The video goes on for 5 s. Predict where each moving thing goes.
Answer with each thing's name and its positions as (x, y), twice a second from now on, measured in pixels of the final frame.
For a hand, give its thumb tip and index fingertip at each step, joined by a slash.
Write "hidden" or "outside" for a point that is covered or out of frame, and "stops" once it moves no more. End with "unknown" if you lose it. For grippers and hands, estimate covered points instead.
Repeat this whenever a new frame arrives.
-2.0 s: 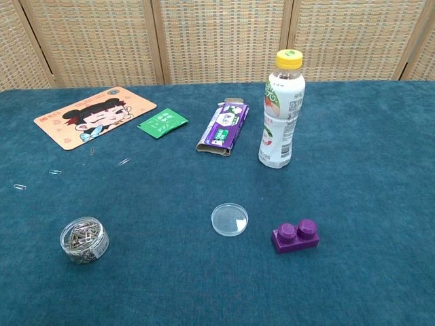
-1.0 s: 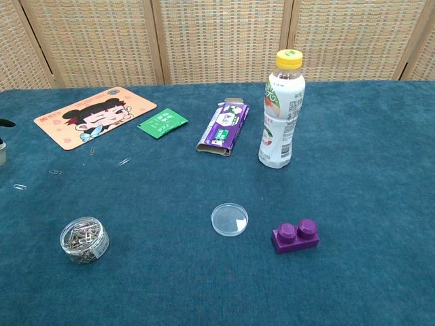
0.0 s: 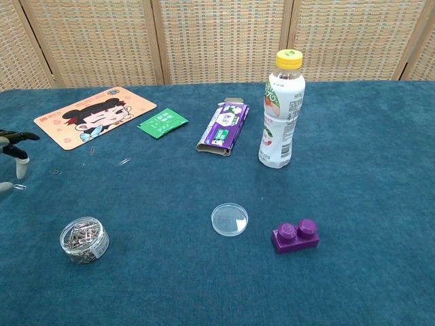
silver paper clip: (20, 187) (20, 187) (20, 188) (20, 187) (24, 179) (42, 171) (56, 207) (59, 226) (70, 236) (74, 238) (74, 238)
robot hand: (12, 185)/(20, 177) (13, 190)/(21, 182) (15, 191)/(22, 184) (17, 190)/(22, 185) (23, 181)/(24, 177) (44, 173)/(44, 169) (57, 208)/(59, 203) (60, 227)/(64, 222) (61, 239)/(86, 213) (55, 220)/(87, 182) (35, 181)/(51, 156)

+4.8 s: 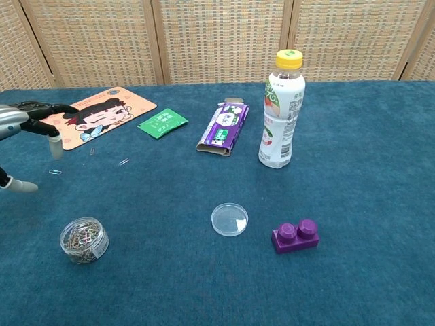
silver paper clip: (55, 172) (55, 172) (55, 172) (55, 172) (55, 172) (55, 172) (56, 173) (58, 171) (63, 159) (76, 189) (76, 213)
robot hand: (36, 187)/(58, 158) (32, 168)/(37, 152) (43, 170)/(47, 160) (45, 170)/(49, 163) (49, 171)/(52, 167) (53, 174)/(56, 170) (55, 175)/(58, 171) (56, 173)/(58, 170) (61, 161)/(64, 158) (75, 190)/(78, 186) (74, 214)/(77, 211)

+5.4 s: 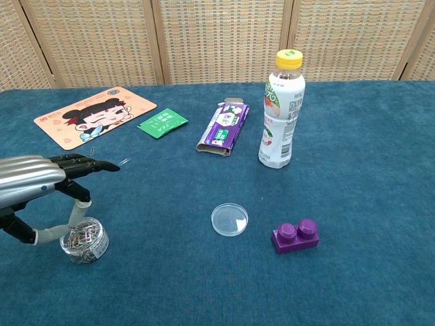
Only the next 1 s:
silver paper clip: (73, 228) (76, 232) (80, 236)
robot hand: (69, 229)/(73, 225) (64, 214)/(80, 203) outside

